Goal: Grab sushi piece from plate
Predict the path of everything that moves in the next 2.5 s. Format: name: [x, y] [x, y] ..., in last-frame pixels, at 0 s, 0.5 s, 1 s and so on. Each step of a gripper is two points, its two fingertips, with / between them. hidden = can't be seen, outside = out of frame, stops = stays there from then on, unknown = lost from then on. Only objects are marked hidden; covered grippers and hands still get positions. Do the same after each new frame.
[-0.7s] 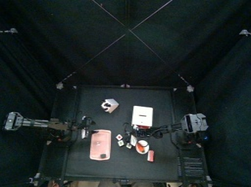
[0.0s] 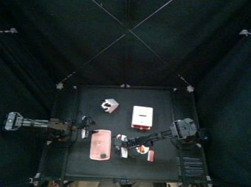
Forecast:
robot's right gripper: [113, 154]/[113, 146] [107, 158]/[106, 150] [104, 159]/[103, 151] stops

